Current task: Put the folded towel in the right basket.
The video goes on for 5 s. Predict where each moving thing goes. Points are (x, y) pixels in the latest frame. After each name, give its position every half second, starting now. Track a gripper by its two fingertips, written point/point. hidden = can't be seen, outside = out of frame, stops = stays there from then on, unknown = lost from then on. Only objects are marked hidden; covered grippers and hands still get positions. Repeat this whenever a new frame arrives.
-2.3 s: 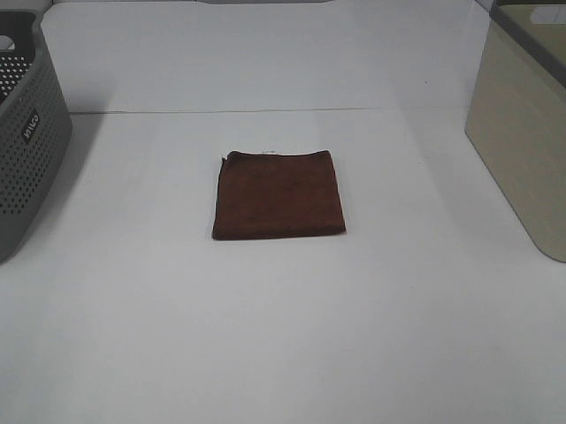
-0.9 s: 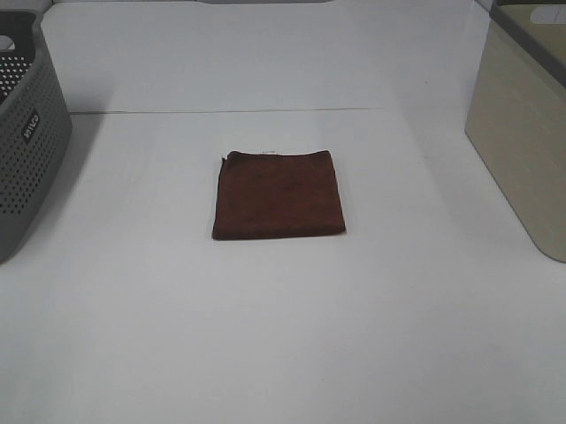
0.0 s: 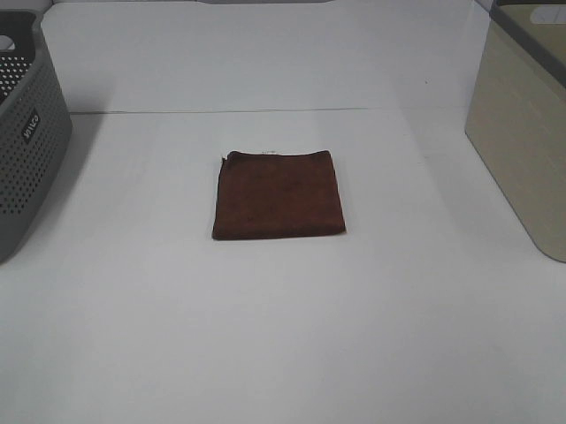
folded brown towel: (279, 195) (279, 195) (279, 195) (279, 195) (279, 195) (279, 195) (279, 195) (279, 195) (274, 195) (266, 196) (287, 187)
black robot gripper: outside outside outside outside outside (405, 81)/(467, 91) (325, 131)/(377, 139) (318, 164)/(361, 181) (315, 182)/(346, 195) (308, 195)/(325, 197) (320, 174)/(329, 170)

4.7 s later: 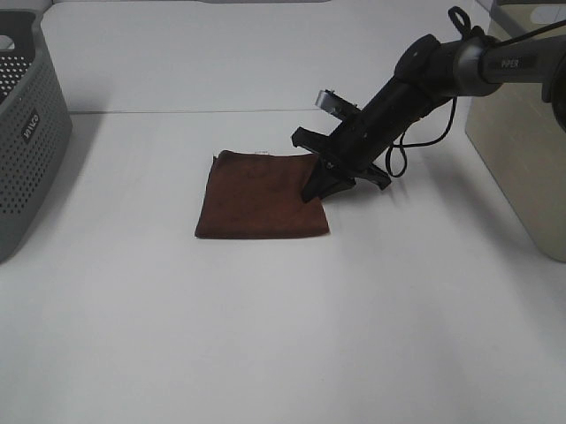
folded brown towel: (263, 196) (331, 159) (414, 98) (486, 50) (536, 35) (539, 37) hidden hidden hidden hidden hidden
black robot gripper: (305, 201)/(316, 198) (346, 135)/(354, 132) (416, 56)/(421, 54) (463, 18)/(468, 16) outside outside outside outside outside outside outside

